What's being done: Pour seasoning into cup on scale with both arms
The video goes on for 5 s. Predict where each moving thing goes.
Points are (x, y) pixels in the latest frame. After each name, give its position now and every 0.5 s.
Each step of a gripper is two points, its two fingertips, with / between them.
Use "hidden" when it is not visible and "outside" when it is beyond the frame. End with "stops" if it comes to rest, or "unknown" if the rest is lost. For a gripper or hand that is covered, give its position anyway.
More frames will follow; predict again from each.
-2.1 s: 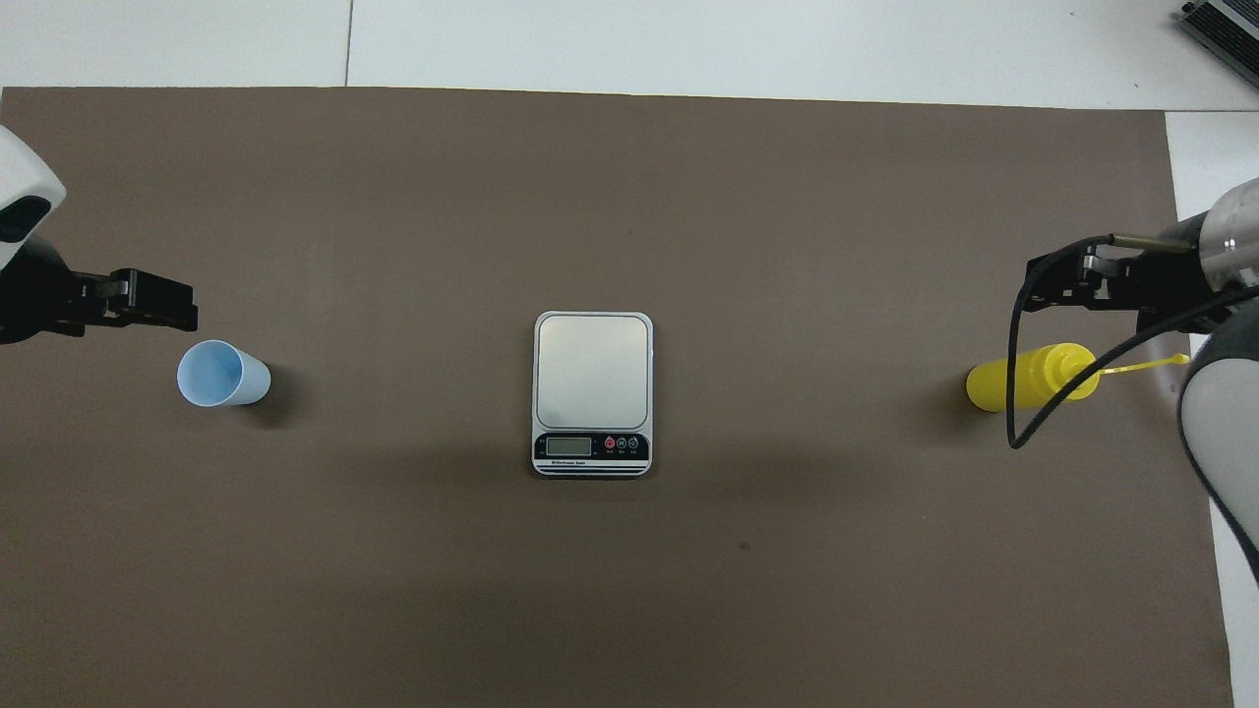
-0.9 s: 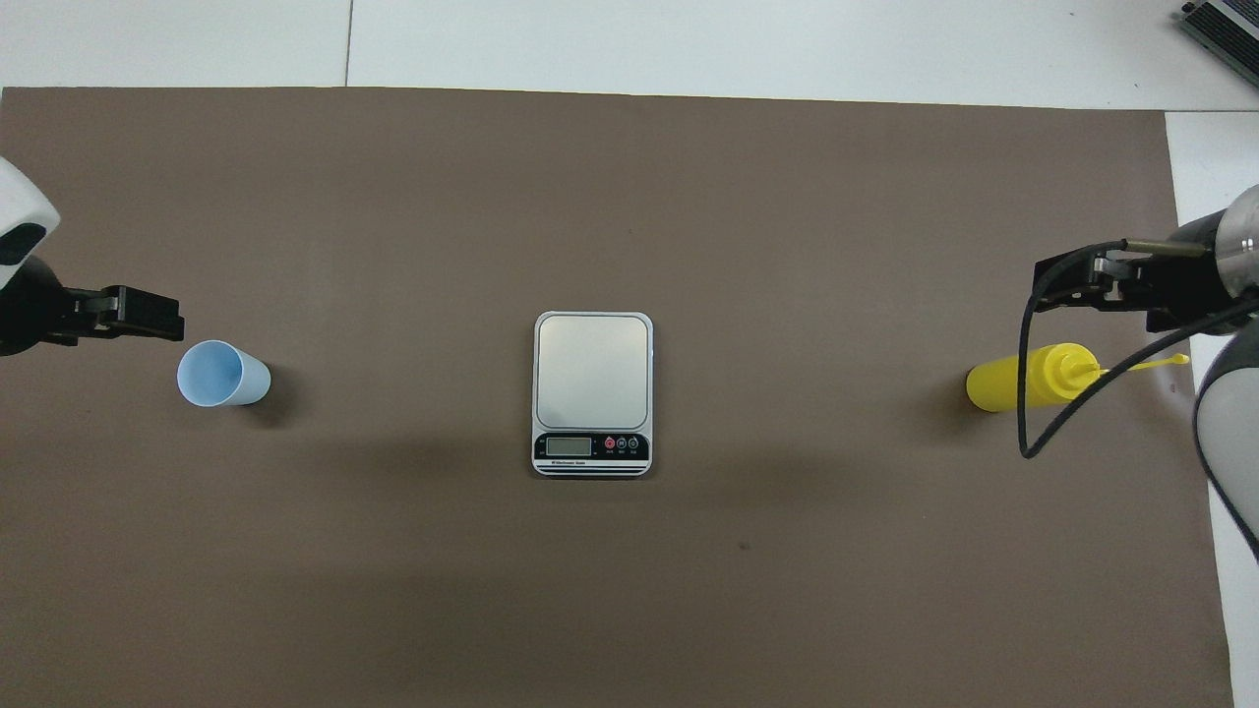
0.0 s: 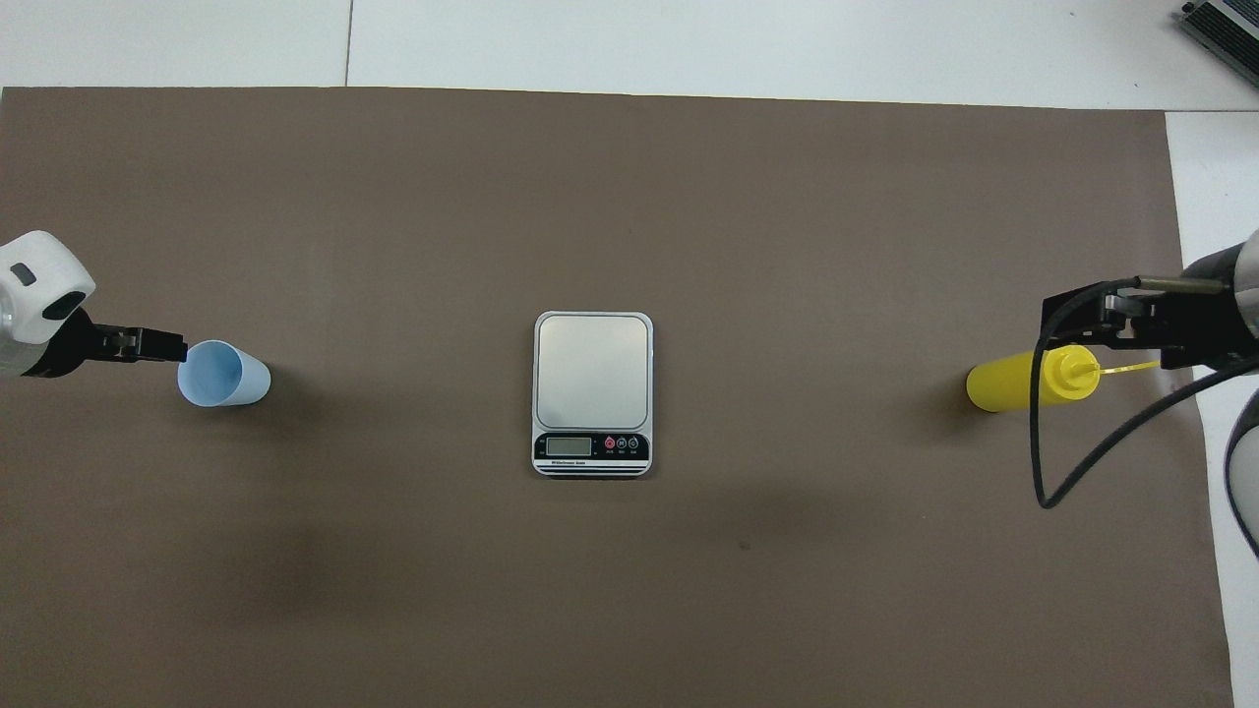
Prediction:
light blue cup: (224, 374) (224, 374) (224, 374) (223, 374) (220, 373) (226, 369) (269, 349) (350, 325) (428, 326) (506, 332) (566, 342)
robot's left gripper: (174, 349)/(95, 348) (193, 363)/(117, 362) (196, 371)/(138, 370) (189, 371)/(161, 370) (187, 370)/(179, 369) (186, 368)/(184, 368) (232, 342)/(229, 342) (331, 324)/(328, 324) (433, 333)/(430, 333) (496, 341)/(493, 342) (539, 344)/(536, 345)

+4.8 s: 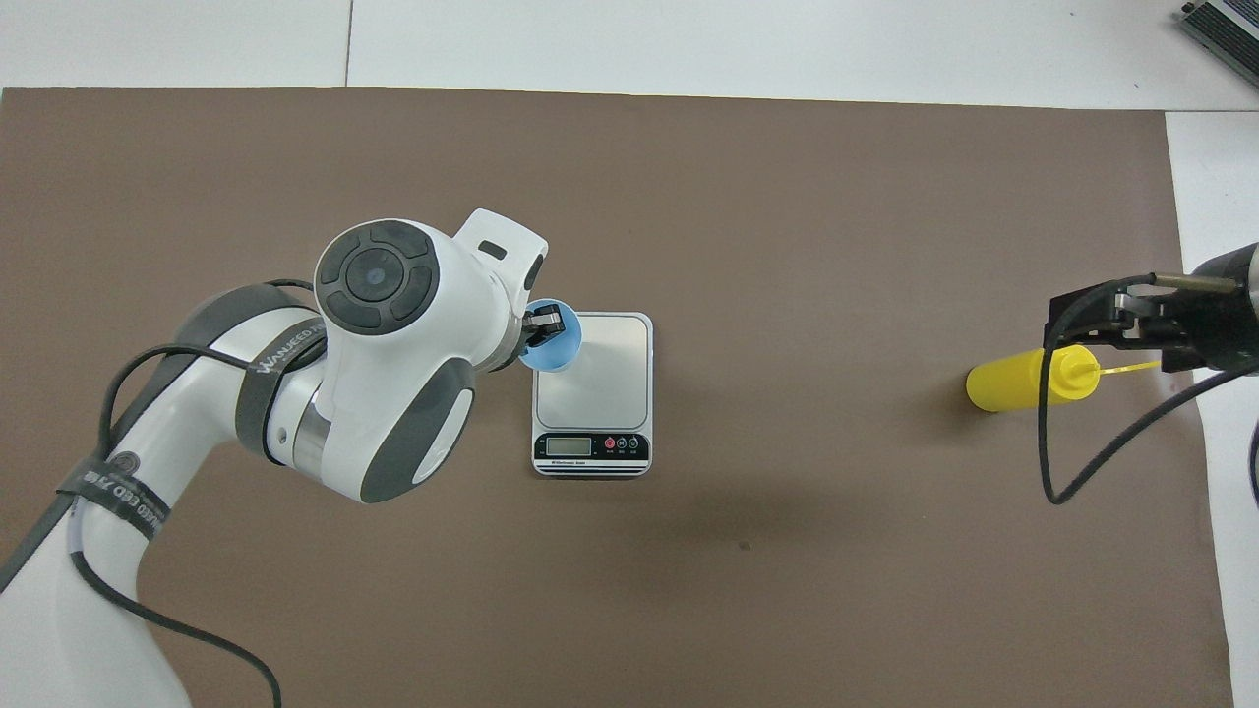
light blue cup: (549, 336) (586, 350) stops
robot's left gripper: (519, 343)/(516, 344) (555, 355)/(552, 356) (562, 356)/(559, 357) (563, 358)/(560, 359) (565, 359)/(557, 361) (574, 358)/(543, 367) (576, 341)/(544, 351) (551, 326)/(516, 337) (428, 298)/(388, 308) (214, 285)/(167, 293) (128, 297)/(70, 298)
robot's right gripper: (1165, 356)/(1053, 336) (1165, 356)/(1053, 336) (1166, 356)/(1054, 336) (1167, 356)/(1055, 336) (1167, 357)/(1055, 336) (1167, 357)/(1055, 336) (1166, 357)/(1054, 338) (1196, 353)/(1093, 355) (1245, 367)/(1159, 396) outside/(1202, 423) (1250, 377)/(1194, 426)

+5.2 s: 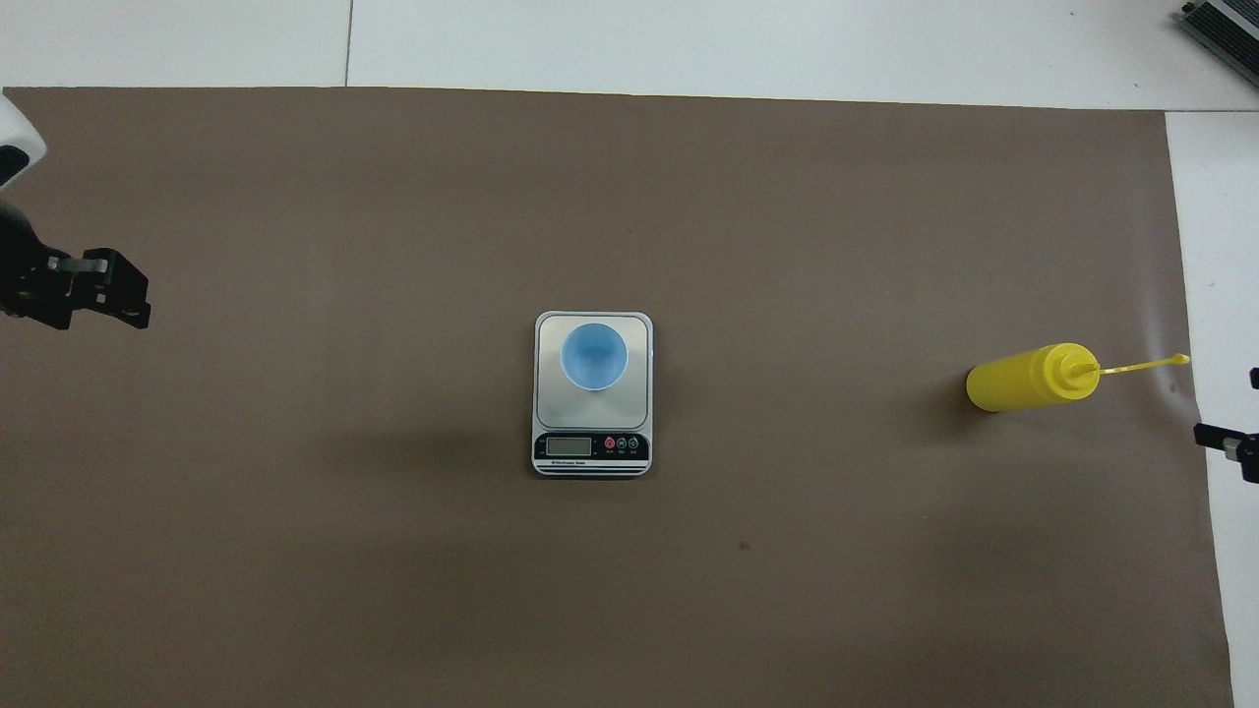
robot's left gripper: (133, 313)/(63, 314) (169, 341)/(60, 342) stops
robot's right gripper: (1254, 377)/(1201, 430) (1224, 373)/(1182, 428) (1198, 371)/(1163, 427) (1151, 373)/(1125, 429) (1099, 370)/(1082, 429) (1075, 364)/(1062, 427) (1047, 349)/(1032, 412) (1033, 342)/(1017, 404) (1018, 339)/(1003, 402) (1008, 340)/(995, 389) (989, 342)/(981, 372)

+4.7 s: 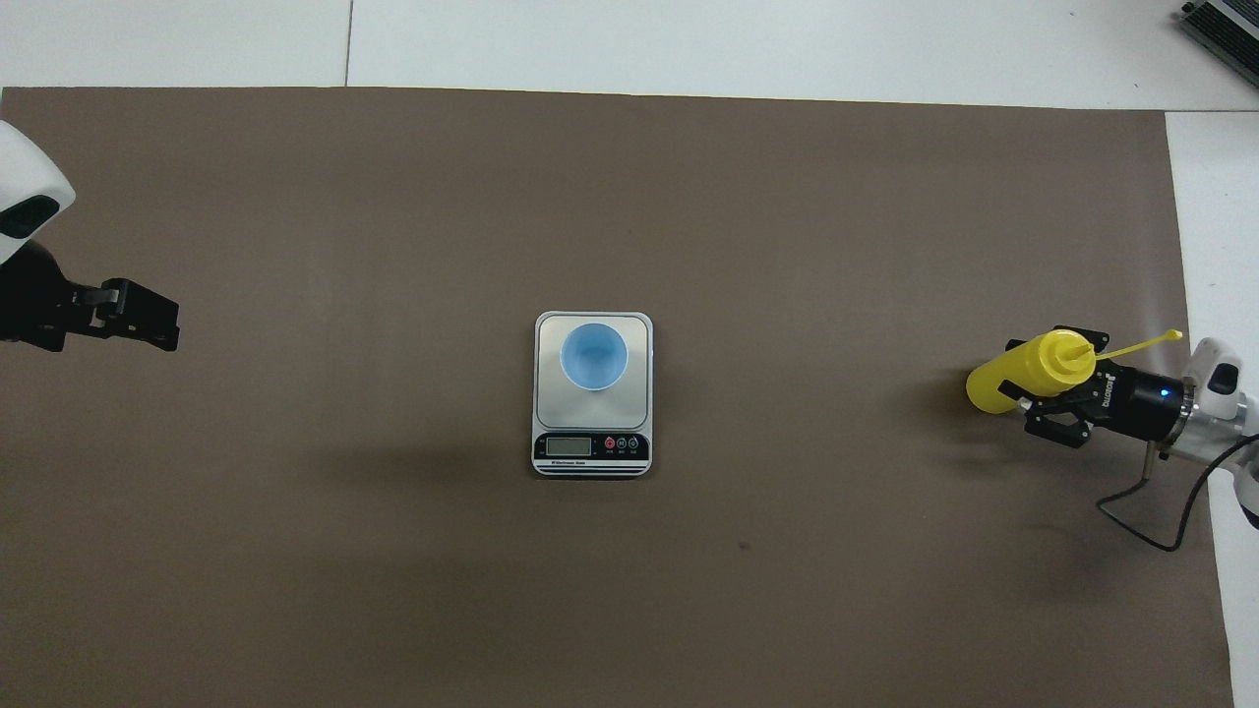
yellow squeeze bottle: (1031, 370) (1005, 354) (971, 313) (884, 281) (798, 291) (733, 306) (718, 321) (710, 337) (711, 342) (716, 342) (722, 344)
robot's right gripper: (1002, 343)/(992, 382) (973, 333)/(966, 364) (934, 290)/(925, 320) (852, 270)/(841, 299) (761, 273)/(748, 301) (725, 286)/(712, 315) (707, 299)/(698, 329) (705, 318)/(698, 349) (713, 321)/(706, 351) stops

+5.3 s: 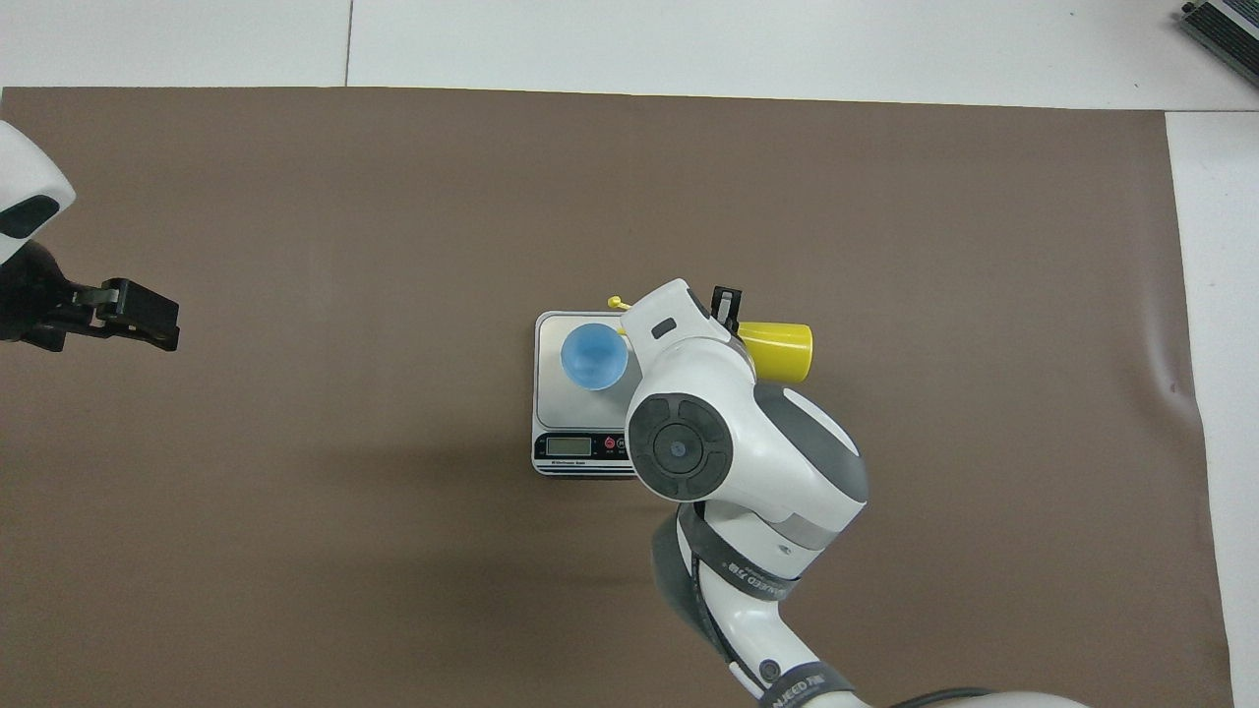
yellow squeeze bottle: (724, 344) (711, 351) (702, 352) (695, 352) (701, 344) (736, 332) (774, 328) (810, 310) (861, 285) (928, 271) (986, 286)
robot's right gripper: (724, 317)/(717, 348) (714, 319)/(711, 350) (701, 315)/(702, 345) (696, 316)/(698, 344) (704, 307)/(705, 336) (738, 298)/(730, 328) (768, 297)/(754, 327) (811, 287)/(796, 318) (868, 259)/(854, 291) (920, 247)/(906, 279) (975, 266)/(961, 298)

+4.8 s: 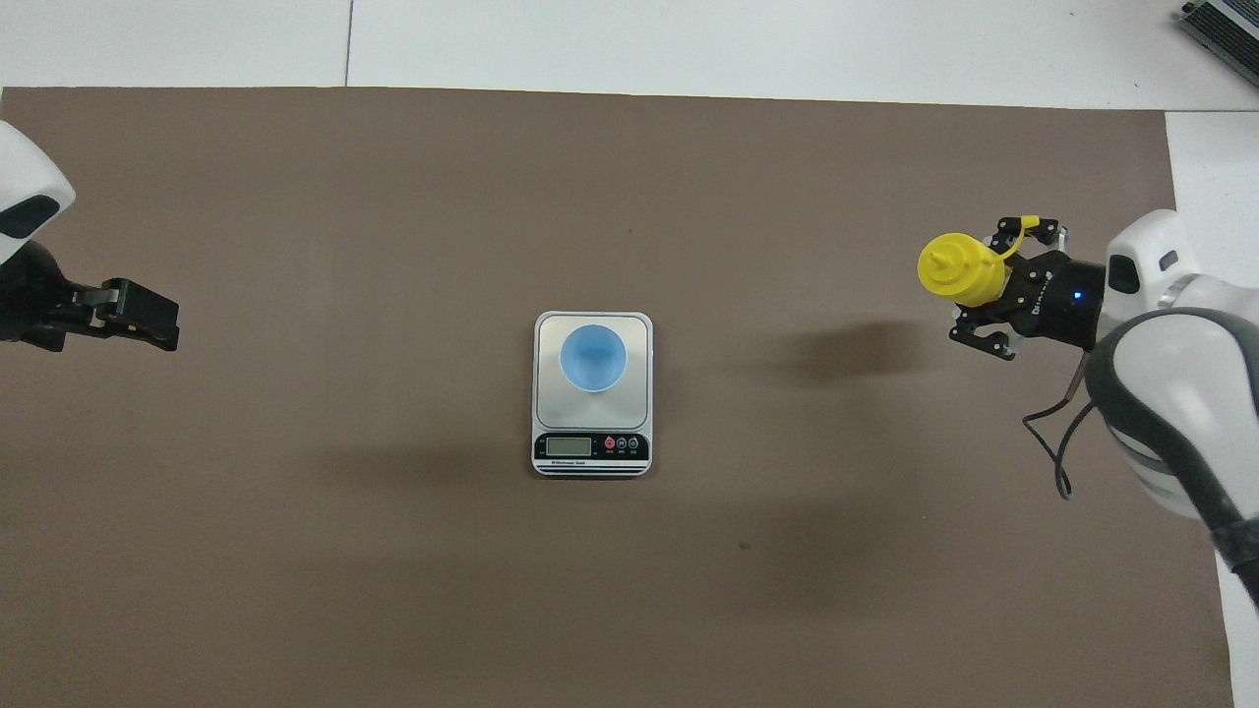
yellow squeeze bottle: (968, 271) (1009, 303) (983, 321) (979, 334) (995, 343) (1001, 346) (1005, 348) stops
robot's right gripper: (950, 254)/(936, 286) (981, 282)/(967, 313) (947, 294)/(935, 324) (939, 313)/(928, 343) (972, 311)/(956, 347) (985, 308)/(960, 365) (996, 306)/(967, 370) (1035, 332)/(1009, 396) (1065, 349)/(1040, 415) (1137, 347)/(1111, 419) (1179, 352)/(1150, 426)

